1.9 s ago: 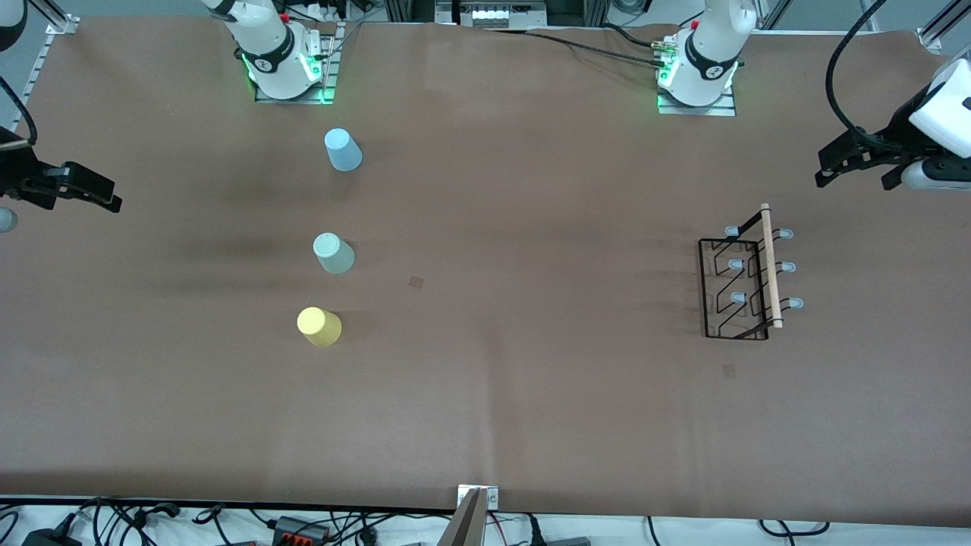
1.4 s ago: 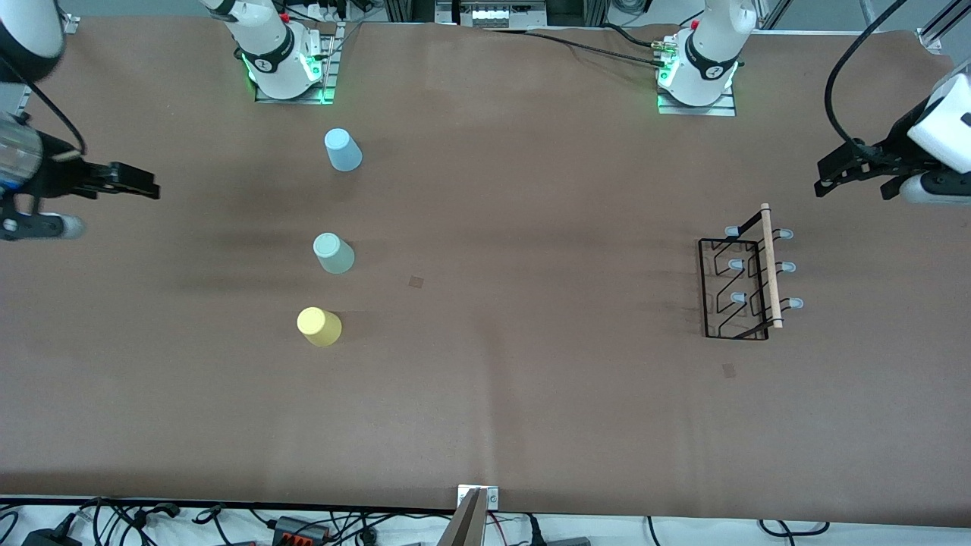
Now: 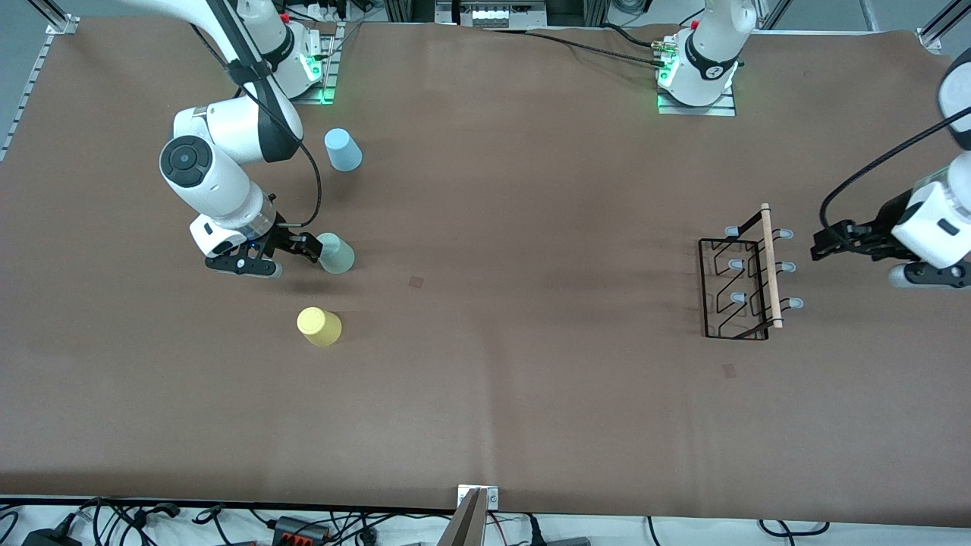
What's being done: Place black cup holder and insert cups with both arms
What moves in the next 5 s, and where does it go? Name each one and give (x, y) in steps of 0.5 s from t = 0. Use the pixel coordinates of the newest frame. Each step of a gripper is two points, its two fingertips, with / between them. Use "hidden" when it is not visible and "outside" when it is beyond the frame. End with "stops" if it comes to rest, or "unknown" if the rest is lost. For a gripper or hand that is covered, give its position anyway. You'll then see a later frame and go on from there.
black wire cup holder with wooden handle: (748, 281) (748, 281) (748, 281) (746, 281) (737, 281) (729, 282) (694, 277) (600, 263) (543, 261) (504, 262) (495, 261)
pale green cup: (334, 253) (334, 253) (334, 253) (334, 253) (334, 253) (334, 253) (331, 253) (311, 243) (263, 207) (255, 194) (261, 193)
robot's left gripper: (814, 255)/(869, 256) (783, 276)/(834, 279) (757, 275)/(801, 277) (759, 277)/(782, 279) (765, 278)/(773, 278) (772, 281)/(780, 281) (710, 273)/(719, 274) (598, 250)/(607, 250) (539, 253)/(547, 253) (492, 254)/(499, 254) (482, 255)/(505, 255)
robot's right gripper: (272, 255)/(313, 260) (276, 257)/(317, 262) (291, 261)/(331, 264) (303, 258)/(343, 261) (311, 252)/(350, 255) (311, 250)/(349, 253) (311, 250)/(348, 253) (301, 246)/(328, 249) (235, 203)/(266, 205) (228, 185)/(262, 186) (236, 185)/(269, 186)

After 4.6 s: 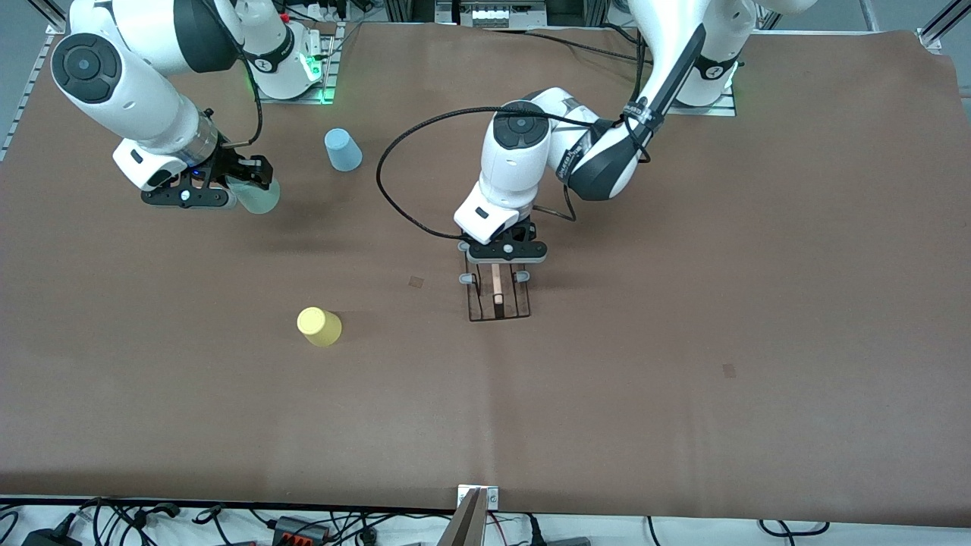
pale green cup: (256, 193) (264, 193) (326, 196) (389, 200) (447, 204) (453, 213) (458, 221) stops
robot's left gripper: (489, 253)/(496, 252) (481, 257)/(512, 257) (541, 239)/(593, 243) (672, 232)/(732, 239) (794, 209)/(858, 218) (777, 180)/(835, 190) (797, 185)/(855, 192) (810, 180)/(871, 187) (814, 182)/(873, 188) (791, 180)/(847, 186) (772, 196)/(831, 194)
robot's right gripper: (230, 185)/(264, 186) (237, 185)/(270, 186) (261, 182)/(292, 185) (362, 190)/(391, 200) (435, 188)/(462, 201) (446, 186)/(473, 199) (447, 195)/(474, 207) (388, 209)/(429, 225) (280, 262)/(327, 261) (269, 311)/(313, 306) (287, 321)/(329, 316)

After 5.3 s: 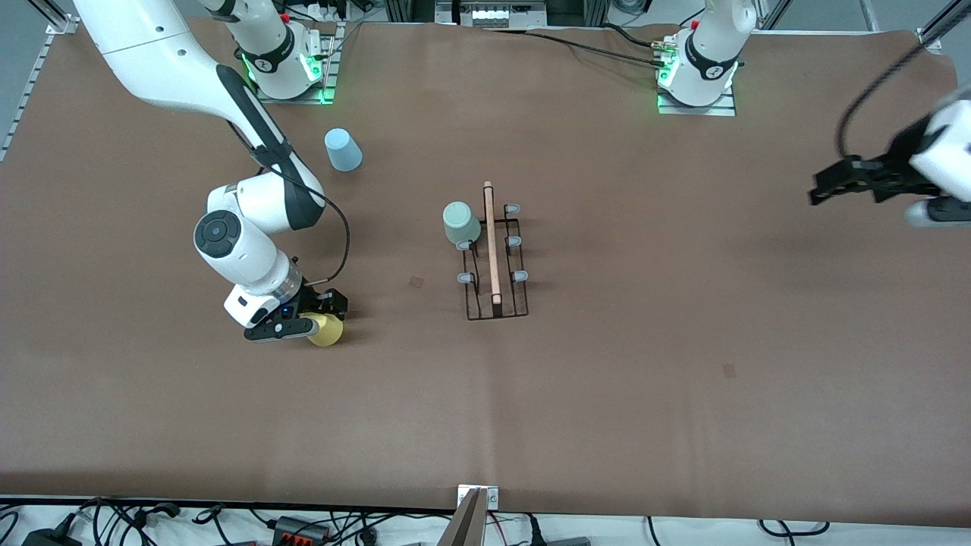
yellow cup: (322, 326) (322, 326) (322, 326) (321, 319) (360, 299) (440, 270) (452, 277) (463, 281) stops
robot's left gripper: (813, 199)/(871, 197) (830, 194)/(888, 196) (802, 186)/(862, 193) (812, 194)/(874, 201) (801, 183)/(864, 191) (810, 182)/(872, 189) (816, 183)/(877, 189) (811, 178)/(871, 184) stops
robot's right gripper: (299, 324)/(339, 318) (293, 327)/(333, 322) (296, 331)/(335, 326) (296, 328)/(326, 323) (355, 287)/(387, 292) (424, 262)/(454, 269) (435, 270)/(465, 277) (444, 276)/(474, 282) (368, 281)/(413, 293) (166, 226)/(213, 244) outside/(19, 186)

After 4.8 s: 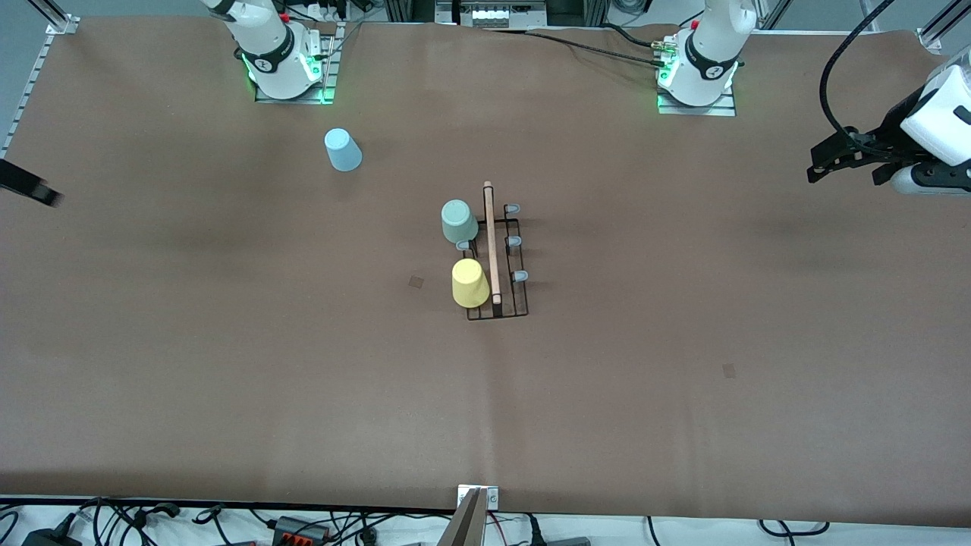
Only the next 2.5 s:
robot's right gripper: (8, 185)/(58, 201) (2, 173)/(67, 183) (16, 184)/(78, 193) (7, 183)/(69, 192) stops

